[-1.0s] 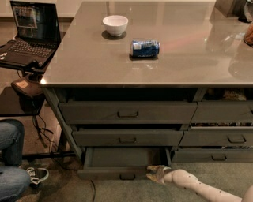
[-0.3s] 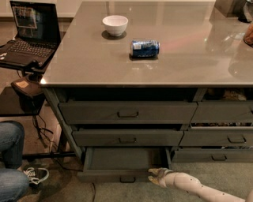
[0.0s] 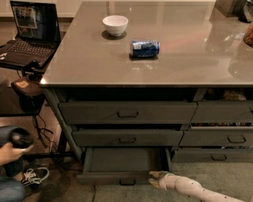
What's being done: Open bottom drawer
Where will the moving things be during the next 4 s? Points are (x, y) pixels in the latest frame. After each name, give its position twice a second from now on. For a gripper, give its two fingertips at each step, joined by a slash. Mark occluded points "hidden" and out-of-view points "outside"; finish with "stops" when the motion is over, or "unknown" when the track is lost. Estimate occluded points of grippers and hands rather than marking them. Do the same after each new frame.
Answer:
robot gripper: (149, 173)/(149, 180) (149, 174)/(149, 181) (149, 177)/(149, 183) (150, 181)/(151, 187) (153, 189)/(154, 193) (159, 199)/(159, 200) (161, 200)/(161, 200) (163, 197)/(163, 199) (165, 185)/(167, 192)

